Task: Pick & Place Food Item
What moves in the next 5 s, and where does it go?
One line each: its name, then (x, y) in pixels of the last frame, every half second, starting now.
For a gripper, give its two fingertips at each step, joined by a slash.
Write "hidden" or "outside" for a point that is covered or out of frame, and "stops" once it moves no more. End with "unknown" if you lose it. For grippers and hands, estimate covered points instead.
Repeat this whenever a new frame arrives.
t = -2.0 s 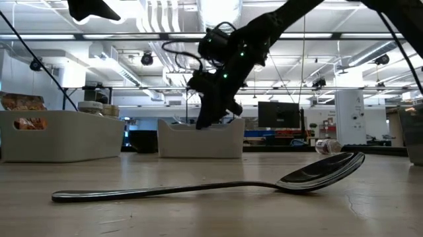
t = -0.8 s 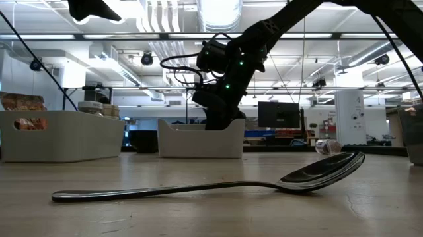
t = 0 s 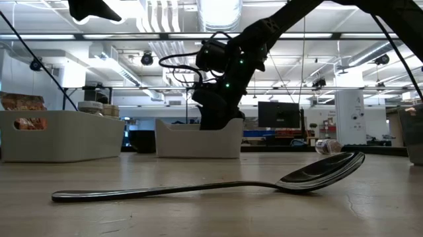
robot's left gripper: (121, 21)/outside (121, 21)/outside (121, 21)/outside (122, 22)/outside outside (186, 18)/outside (197, 66)/(195, 7) (207, 87)/(199, 38) (175, 175)/(164, 163) (172, 194)/(157, 212) (170, 190)/(148, 216)
robot's right gripper: (200, 140)/(210, 142) (200, 132)/(207, 132) (242, 84)/(230, 87) (317, 65)/(304, 71) (305, 55)/(298, 58) (310, 39)/(302, 43) (313, 53)/(306, 56) (313, 52)/(305, 55) (316, 57)/(308, 59) stops

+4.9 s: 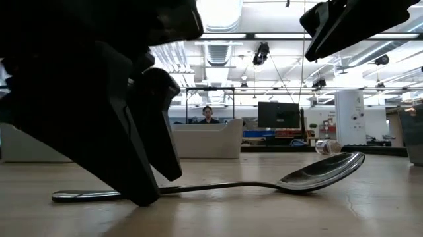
metal spoon: (209, 182) (222, 179) (227, 177) (229, 174) (230, 171) (231, 170) (231, 170) (216, 167) (188, 102) hidden hidden
robot's left gripper: (169, 192)/(142, 222) (160, 202)/(149, 213) (162, 203)/(161, 204) (181, 193)/(181, 193) (198, 166)/(202, 169) (230, 160)/(243, 161) (244, 181)/(253, 190) (242, 180)/(243, 180) (208, 108)/(208, 108) (190, 12)/(190, 12) outside
robot's right gripper: (317, 57)/(309, 60) (318, 58)/(309, 61) (321, 56)/(312, 59) (320, 56)/(312, 59) (321, 55)/(313, 59) (322, 55)/(313, 58) (322, 54)/(313, 58) (320, 53)/(311, 57) (287, 26)/(284, 30) (259, 5)/(261, 10) outside

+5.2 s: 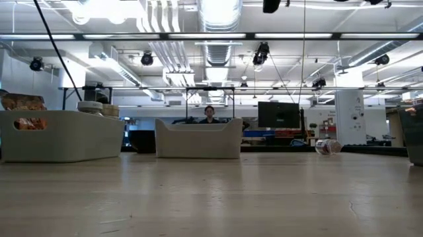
metal spoon: hidden hidden hidden hidden (172, 1) (181, 32) (192, 70) (203, 108) (202, 126) (199, 129) (203, 121)
robot's right gripper: outside outside outside outside outside outside (204, 67)/(204, 67) (208, 123)/(208, 123) (210, 138)/(210, 138) (207, 145)/(207, 145) (214, 129)/(214, 129)

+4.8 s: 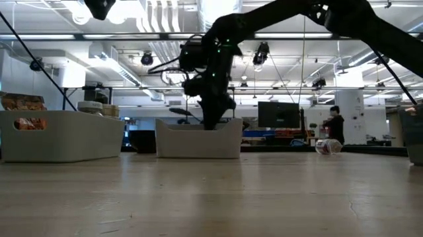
metal spoon: (202, 123) (206, 118) (209, 112) (212, 114) (218, 129) hidden hidden hidden hidden (224, 130) (216, 114)
white bin with notched sides: (199, 139) (203, 139) (206, 139) (208, 139) (212, 139) (211, 139) (210, 139) (211, 139) (216, 139) stops
robot's left gripper: outside outside outside outside outside outside outside outside (132, 0)/outside (132, 1)/outside (130, 5)/outside
robot's right gripper: (208, 132)/(208, 132) (218, 128)/(218, 128) (208, 112)/(209, 113) (217, 115)/(217, 115) (226, 131)/(226, 131) (227, 138)/(228, 138) (217, 132)/(224, 136) (220, 130)/(228, 134) (223, 142)/(229, 143) (224, 139)/(224, 139) (205, 113)/(206, 113)

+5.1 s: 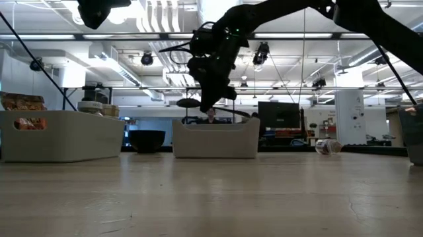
metal spoon: (213, 108) (209, 122) (213, 126) (221, 121) (220, 126) (223, 132) hidden hidden hidden hidden hidden
white bin with notched sides: (215, 139) (215, 139) (215, 139) (220, 139) stops
robot's right gripper: (203, 111)/(203, 111) (200, 125)/(200, 125) (206, 130)/(206, 130) (214, 124)/(214, 124) (216, 130)/(216, 130) (215, 137)/(215, 137) (208, 130)/(216, 136) (213, 113)/(221, 119) (257, 92)/(266, 95) (292, 119)/(302, 119) (312, 134)/(324, 133)

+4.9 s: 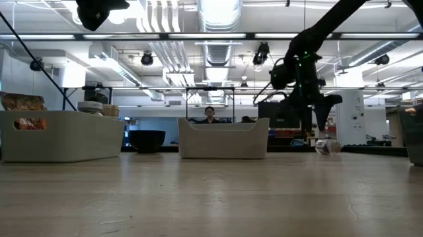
small clear spice jar: (329, 147) (329, 147) (328, 147) (327, 147) (325, 147) (299, 112) (270, 67) (258, 4) hidden hidden hidden
robot's left gripper: (129, 7)/outside (129, 7)/outside (129, 7)/outside (129, 7)/outside (129, 7)/outside (130, 8)/outside (152, 15)/outside (184, 1)/outside outside outside outside
robot's right gripper: (309, 132)/(320, 131) (318, 140)/(329, 139) (319, 149)/(331, 148) (320, 151)/(332, 150) (316, 155)/(327, 154) (308, 142)/(318, 143) (260, 67)/(266, 78) outside/(247, 7) outside outside outside

